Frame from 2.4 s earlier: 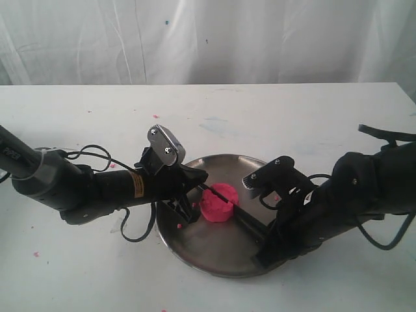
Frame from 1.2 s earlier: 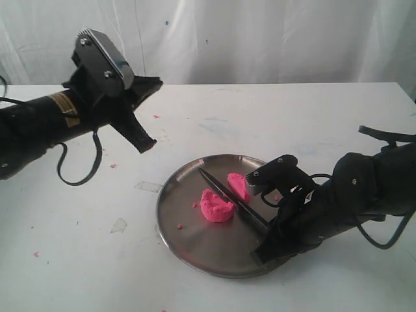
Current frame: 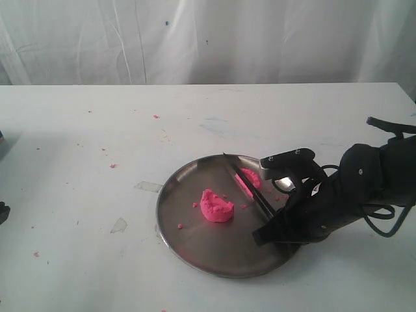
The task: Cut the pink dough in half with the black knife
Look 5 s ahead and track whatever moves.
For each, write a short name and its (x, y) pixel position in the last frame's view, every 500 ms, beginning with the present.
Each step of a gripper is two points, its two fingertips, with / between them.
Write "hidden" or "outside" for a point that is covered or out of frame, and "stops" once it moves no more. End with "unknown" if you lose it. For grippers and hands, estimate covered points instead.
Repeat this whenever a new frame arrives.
black knife: (258, 198) (247, 206) (235, 215) (225, 216) (262, 135) (282, 171) (274, 179) (267, 187) (264, 190) (263, 194) (263, 194)
pink dough half: (216, 207) (215, 208) (214, 208) (202, 215) stops
right gripper: (255, 238)/(274, 227) (249, 249)/(266, 234) (242, 259)/(257, 242) (239, 261)/(252, 242) (265, 185)/(281, 170) (278, 205)/(294, 194) (272, 215)/(289, 203) (266, 224)/(283, 211) (266, 220)/(282, 207) (270, 207)/(282, 195) (312, 178)/(321, 175)

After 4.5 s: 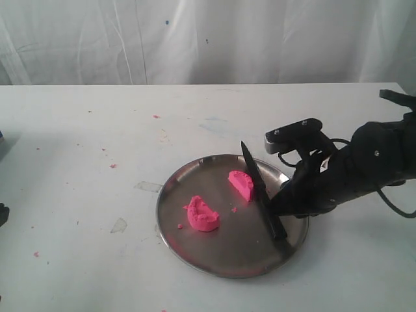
right gripper: (270, 207)/(282, 195) (312, 178)/(321, 175) (404, 116)/(410, 109) outside outside outside outside outside outside outside outside

